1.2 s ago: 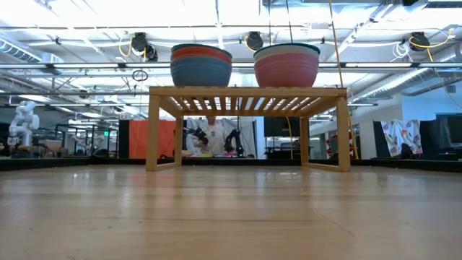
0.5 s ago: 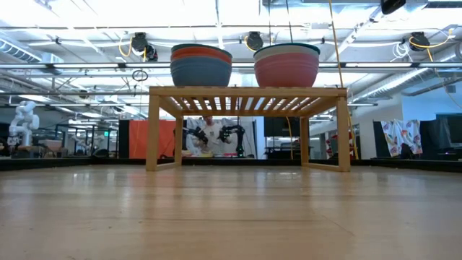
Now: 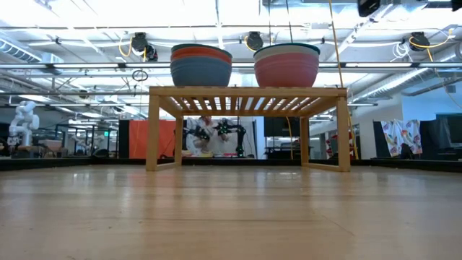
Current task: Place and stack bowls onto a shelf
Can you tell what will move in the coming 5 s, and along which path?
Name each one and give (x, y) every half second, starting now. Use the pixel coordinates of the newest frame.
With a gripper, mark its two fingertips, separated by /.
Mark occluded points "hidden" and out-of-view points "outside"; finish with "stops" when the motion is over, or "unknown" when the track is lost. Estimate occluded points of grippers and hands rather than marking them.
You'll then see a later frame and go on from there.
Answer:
robot's left gripper: outside outside (107, 11)/(104, 6) (104, 9)/(97, 3) (99, 17)/(91, 12) (95, 14)/(87, 8) (90, 10)/(82, 4) (87, 22)/(78, 17) (81, 42)/(72, 38) (79, 51)/(70, 47) (79, 50)/(70, 47)
robot's right gripper: outside outside (299, 1)/(296, 5) outside (339, 5)/(334, 9) (367, 13)/(362, 16) (383, 21)/(377, 24) (378, 89)/(373, 91) stops

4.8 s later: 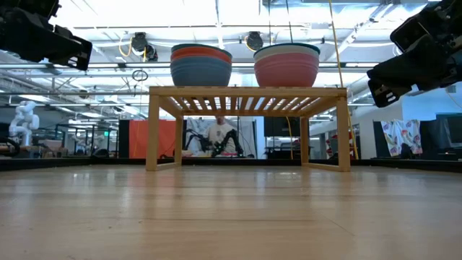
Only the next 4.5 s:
robot's left gripper: (79, 50)/(70, 47) (82, 62)/(73, 59) (80, 61)/(71, 59) (95, 68)/(88, 66) (102, 73)/(97, 70) stops
robot's right gripper: (378, 90)/(374, 93) (378, 89)/(374, 93) (376, 79)/(372, 83) stops

